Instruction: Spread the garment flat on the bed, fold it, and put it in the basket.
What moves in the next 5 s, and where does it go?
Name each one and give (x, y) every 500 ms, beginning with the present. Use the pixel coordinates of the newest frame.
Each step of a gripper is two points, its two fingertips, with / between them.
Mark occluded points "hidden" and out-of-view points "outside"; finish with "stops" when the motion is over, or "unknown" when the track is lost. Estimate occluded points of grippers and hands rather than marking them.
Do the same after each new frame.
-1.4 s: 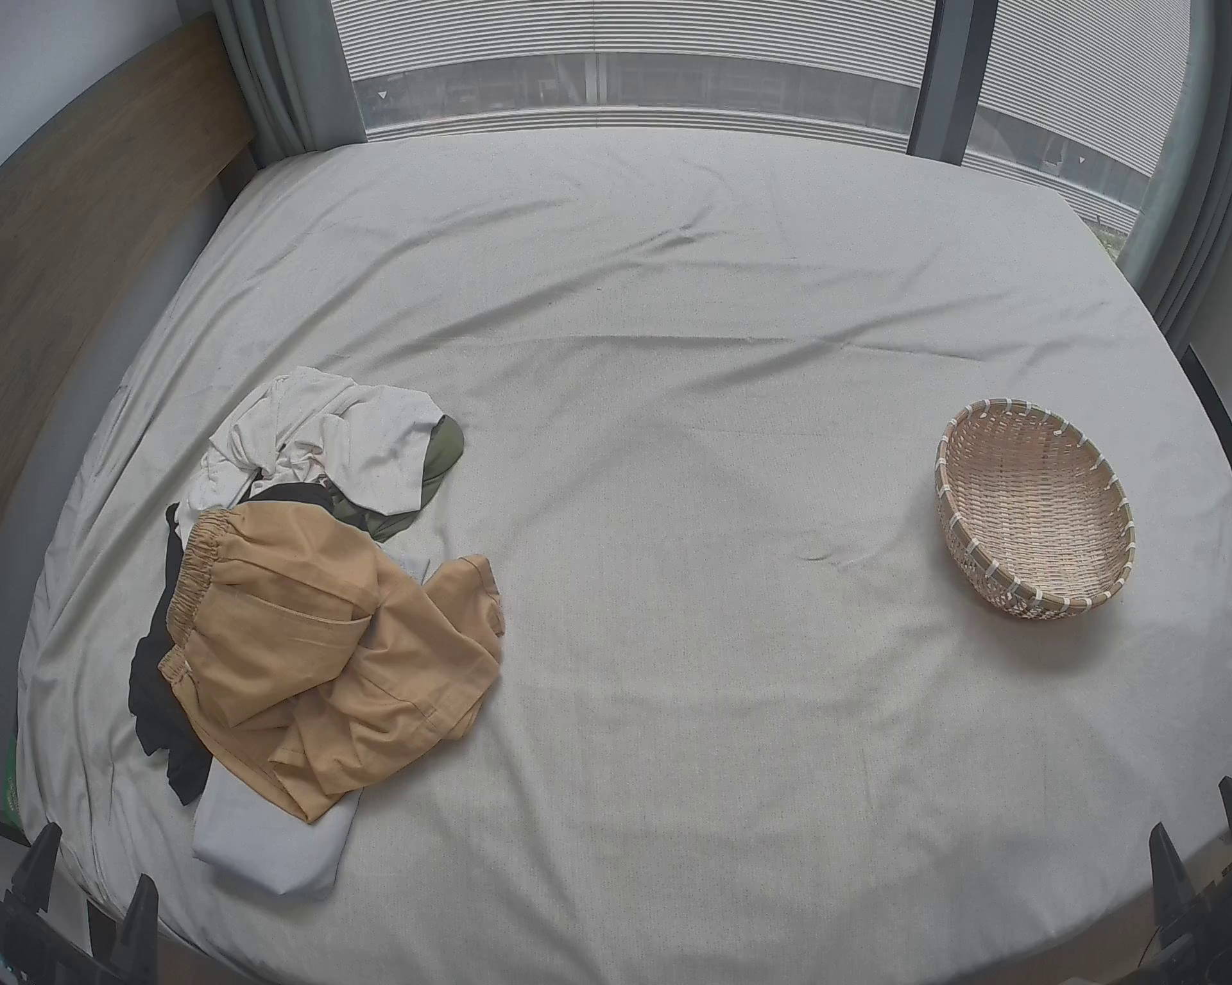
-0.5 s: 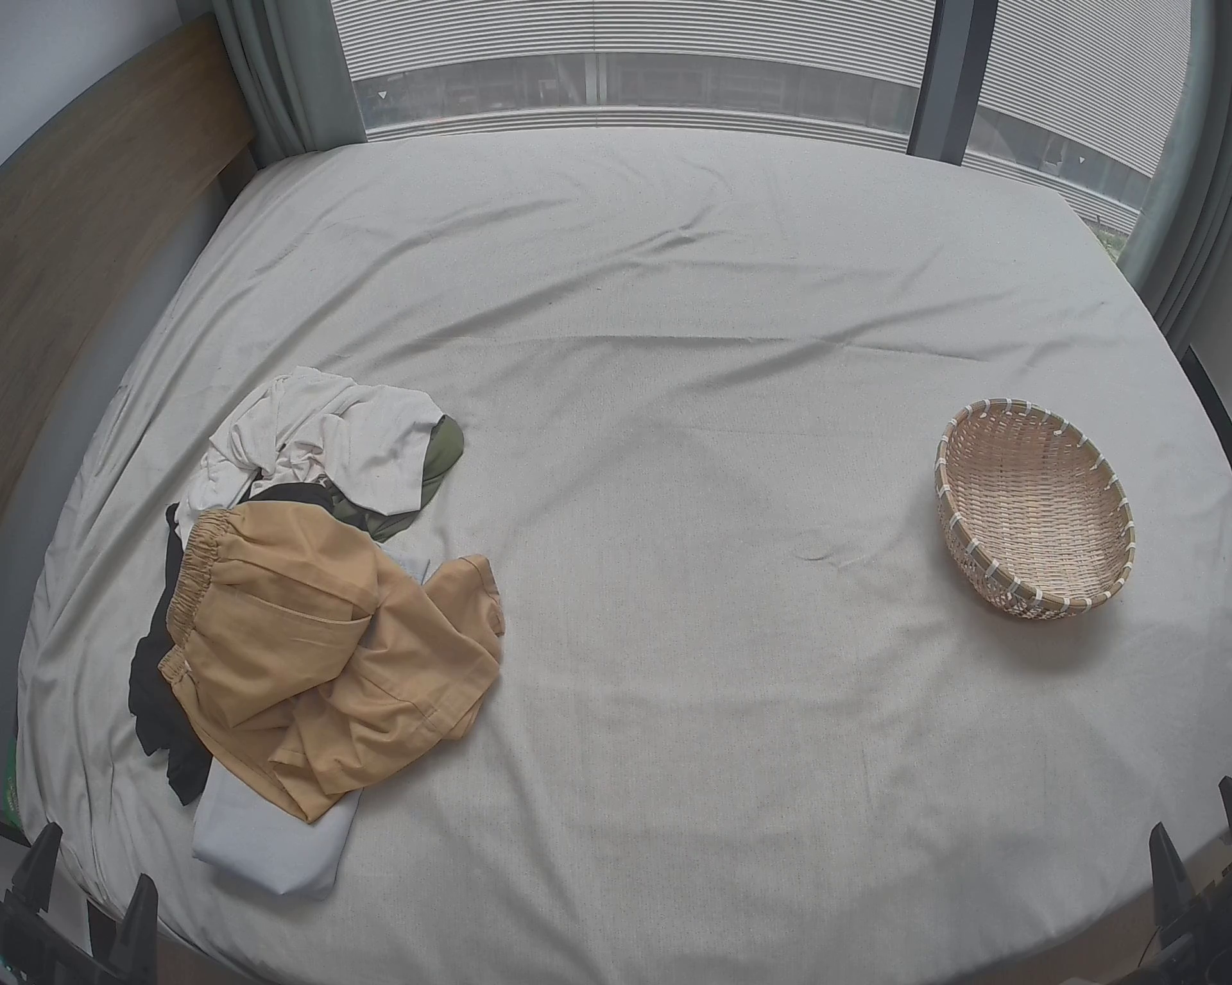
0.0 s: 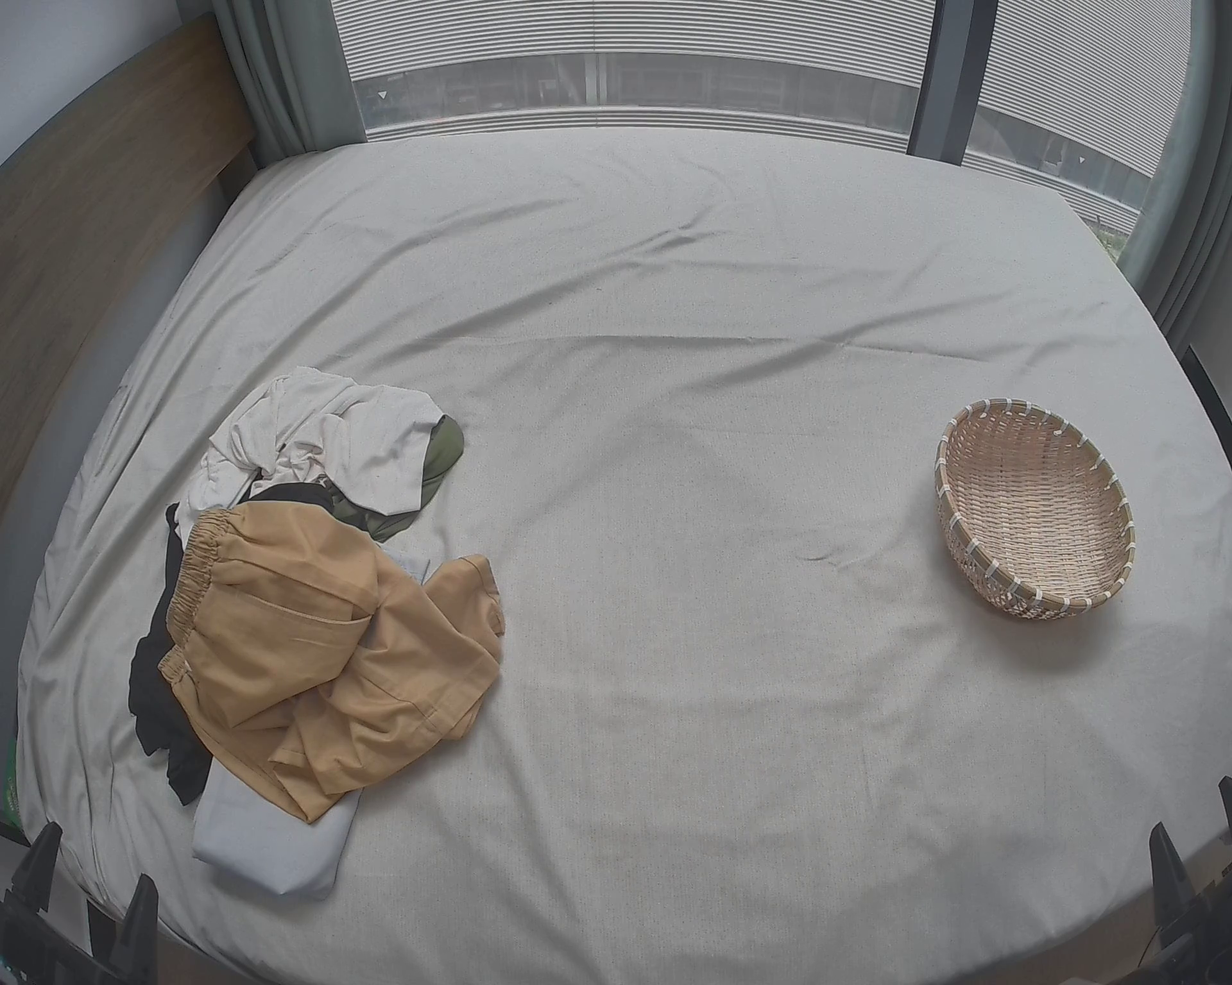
robot's left gripper: (58, 824)/(144, 876) (14, 741)/(71, 804) (90, 643)/(143, 658) (208, 710)/(278, 713) (257, 727)/(326, 720) (280, 758)/(349, 747) (295, 784)/(364, 772) (305, 762)/(374, 751) (326, 758)/(395, 747) (362, 737)/(381, 733) (446, 711)/(450, 710)

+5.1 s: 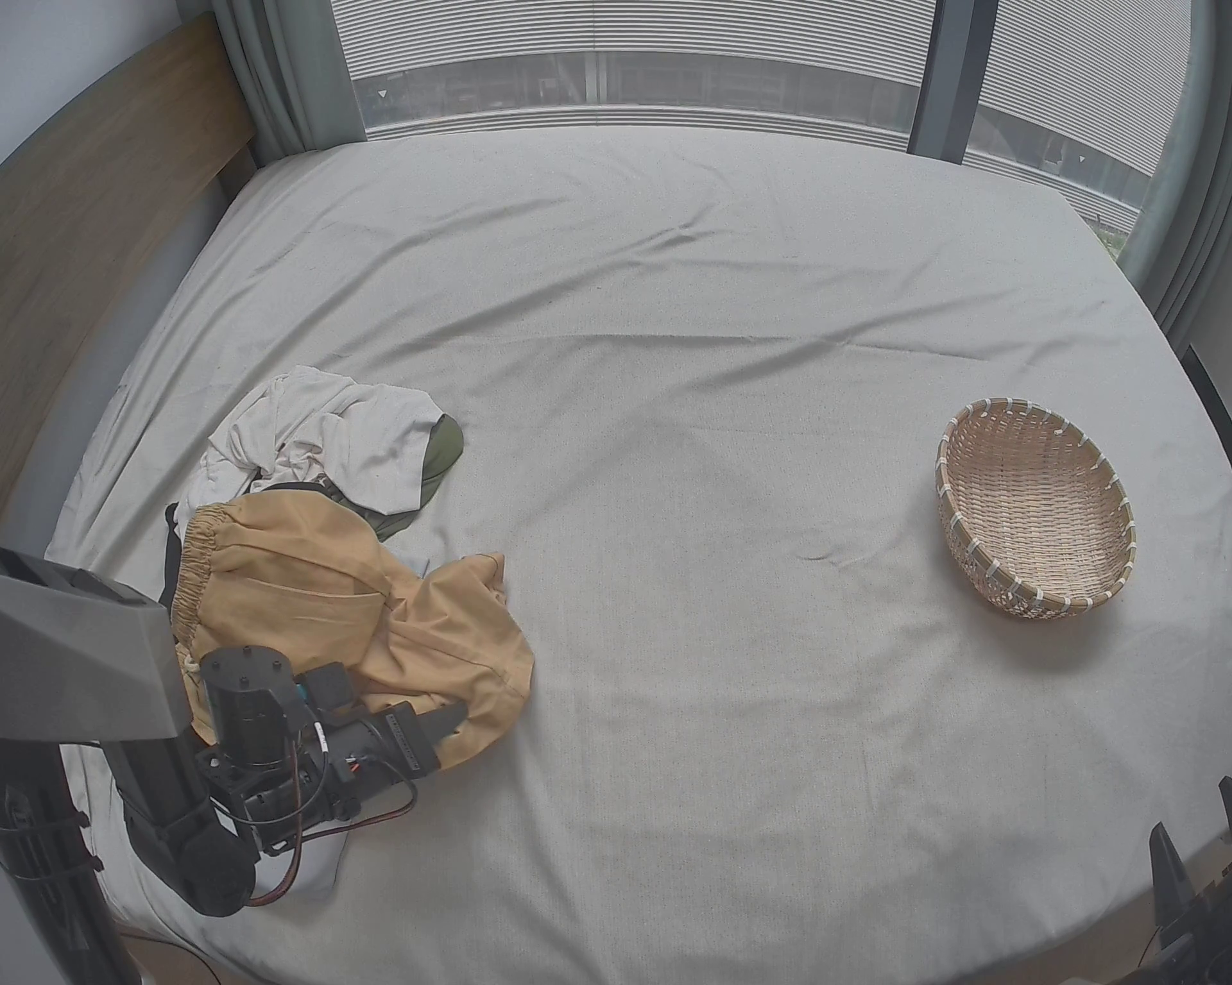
tan drawstring shorts: (345, 646) (428, 652) (510, 658) (587, 668) (632, 681) (632, 701) (631, 711) stops
robot's left gripper: (467, 707)/(471, 706) (593, 669)/(598, 668) (704, 663)/(709, 663) (793, 671)/(798, 670) (854, 674)/(859, 674) (795, 710)/(881, 715) (705, 773)/(796, 784) (525, 710)/(610, 719) (377, 652)/(433, 642) (394, 659)/(450, 645) (449, 651)/(507, 639)

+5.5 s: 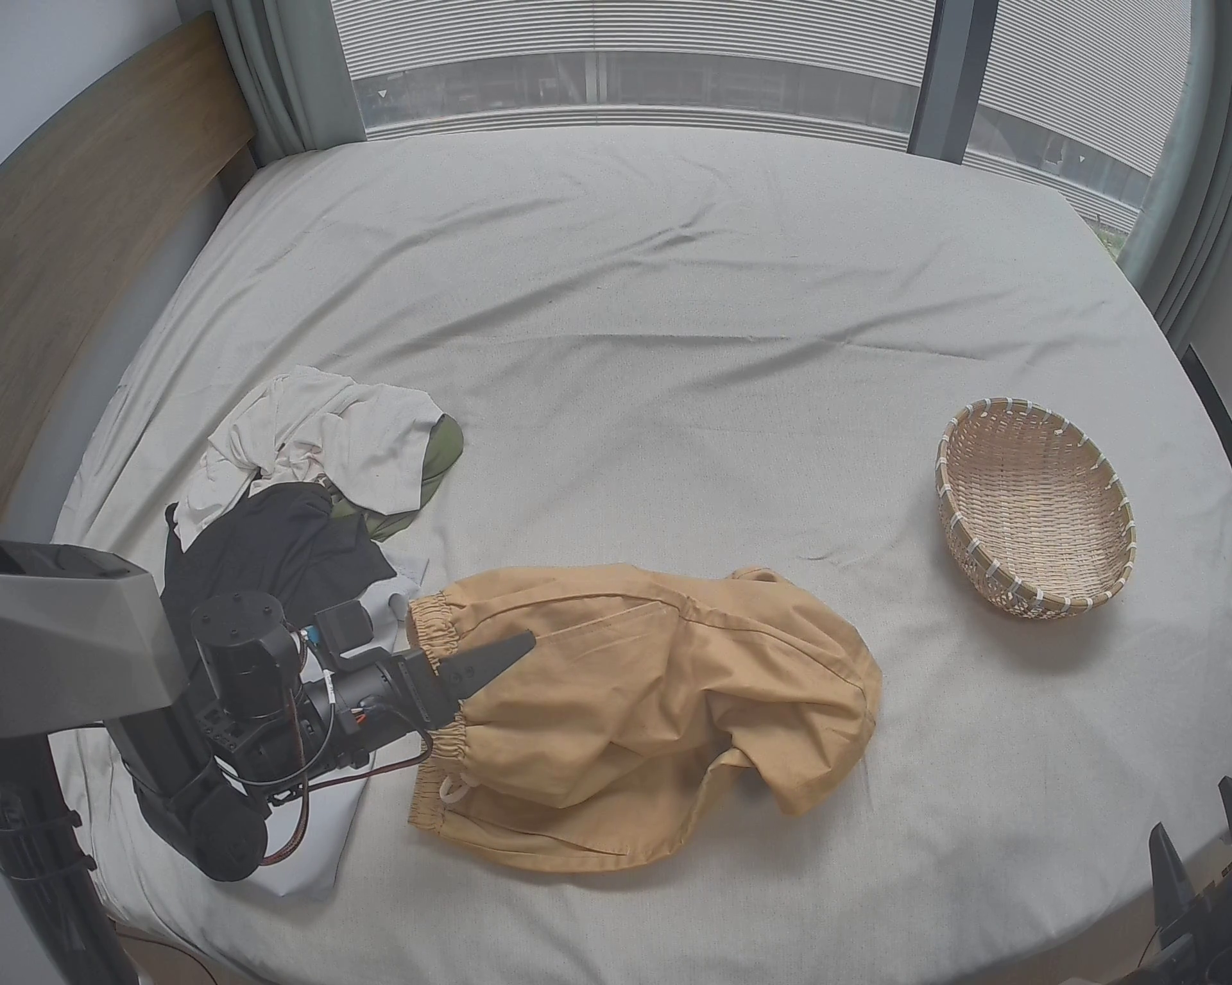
robot's left gripper: (472, 648)/(528, 638) (500, 616)/(504, 615) (480, 543)/(483, 542) (483, 544)/(486, 543) (475, 547)/(479, 546) (473, 541)/(477, 540) (473, 543)/(477, 542) (474, 545)/(477, 544) (473, 548)/(476, 547) stops
robot's right gripper: (1164, 820)/(1226, 776) (1164, 820)/(1226, 776) (1164, 819)/(1226, 776) outside (1174, 636)/(1195, 621) (986, 619)/(1032, 649) (921, 685)/(977, 714) (872, 703)/(927, 732) (835, 686)/(886, 715) (824, 660)/(871, 695) (852, 600)/(892, 640)

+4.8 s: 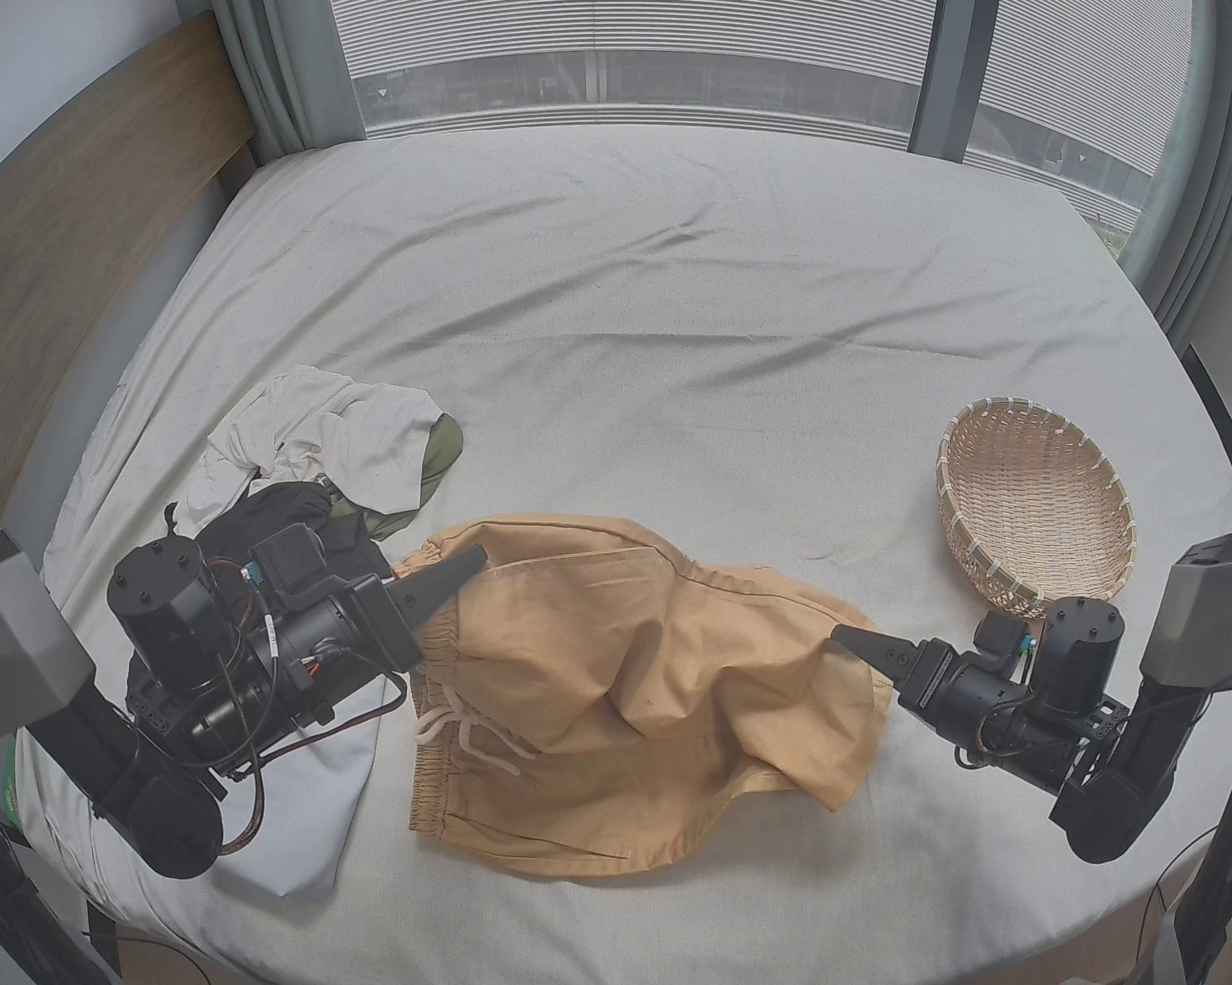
robot's left gripper: (476, 553)/(480, 552) (477, 555)/(481, 554) (477, 556)/(481, 556) (474, 556)/(478, 555) (471, 559)/(474, 558) (471, 559)/(474, 558) (470, 559)/(474, 558) (471, 560)/(474, 559) (464, 552)/(468, 551) (452, 553)/(456, 552) (438, 581)/(441, 580)
robot's right gripper: (843, 621)/(886, 659) (862, 570)/(895, 621) (873, 598)/(878, 612) (918, 566)/(918, 569) (936, 567)/(937, 570) (907, 560)/(918, 629) (886, 557)/(898, 625) (880, 542)/(884, 590) (897, 552)/(896, 556) (909, 638)/(909, 641) (881, 686)/(883, 690)

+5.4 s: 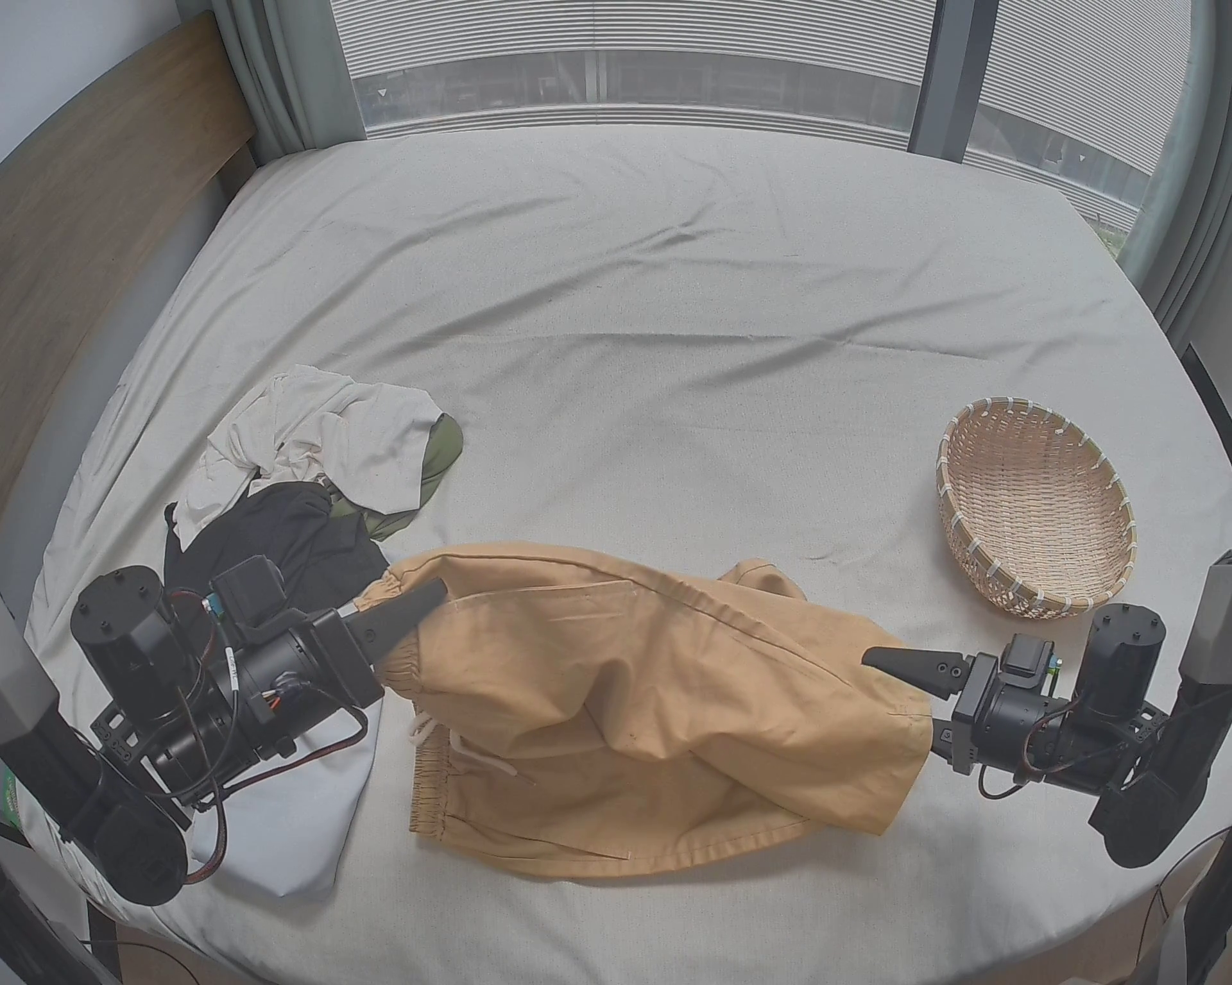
tan drawstring shorts: (633, 710) (633, 708) (633, 707) (632, 704) (643, 678) (658, 625) (659, 603) (654, 608) (647, 605) (640, 591) (630, 585)
robot's left gripper: (436, 587)/(440, 586) (436, 589)/(439, 588) (434, 588)/(438, 587) (434, 586)/(438, 585) (427, 546)/(430, 545) (393, 427)/(396, 426) (363, 411)/(365, 409) (345, 439)/(347, 437) (327, 426)/(328, 424) (329, 394)/(330, 391) (363, 376)/(365, 373)
robot's right gripper: (869, 650)/(884, 708) (858, 629)/(868, 690) (858, 609)/(870, 672) (863, 644)/(863, 647) (899, 583)/(898, 586) (1007, 483)/(1006, 486) (1036, 481)/(1035, 484) (1044, 477)/(1042, 479) (1040, 473)/(1038, 476) (1011, 427)/(1011, 429) (969, 388)/(969, 390)

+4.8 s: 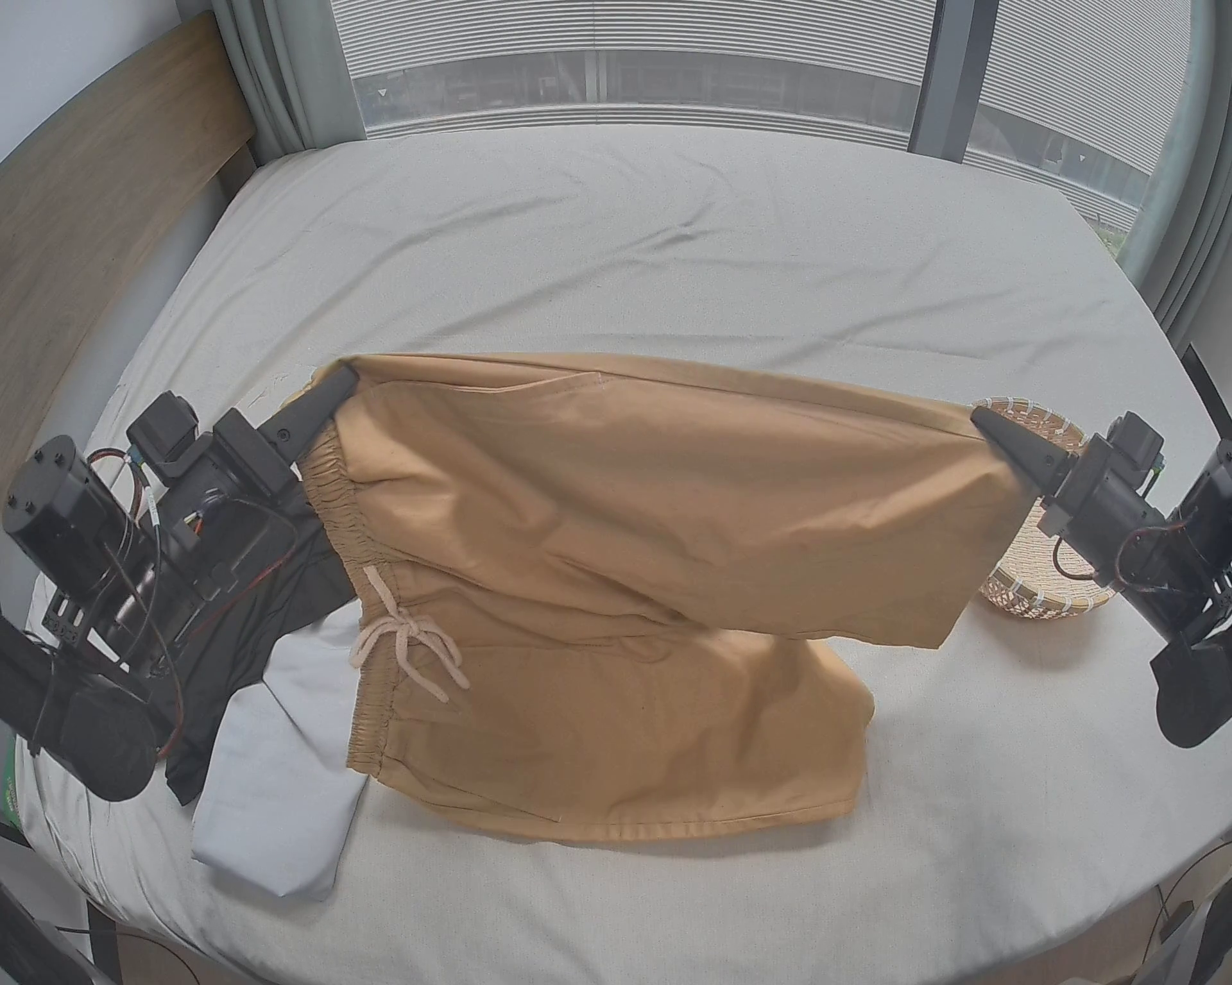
tan drawstring shorts: (633, 581) (624, 591) (615, 600) (606, 610) (611, 617) (614, 623) (612, 623) (612, 623) (612, 623) (612, 622) (603, 618)
robot's left gripper: (347, 375)/(349, 371) (383, 375)/(385, 372) (380, 370)/(382, 367) (377, 404)/(419, 360) (361, 468)/(408, 424) (339, 532)/(388, 491) (405, 568)/(463, 537) (411, 572)/(470, 543) (410, 583)/(469, 554) stops
robot's right gripper: (981, 403)/(981, 405) (948, 377)/(949, 379) (927, 361)/(928, 363) (897, 328)/(915, 372) (904, 447)/(927, 482) (885, 556)/(920, 574) (853, 633)/(899, 642) (840, 690)/(888, 700) (801, 703)/(849, 715) (816, 693)/(860, 709) (794, 682)/(832, 696)

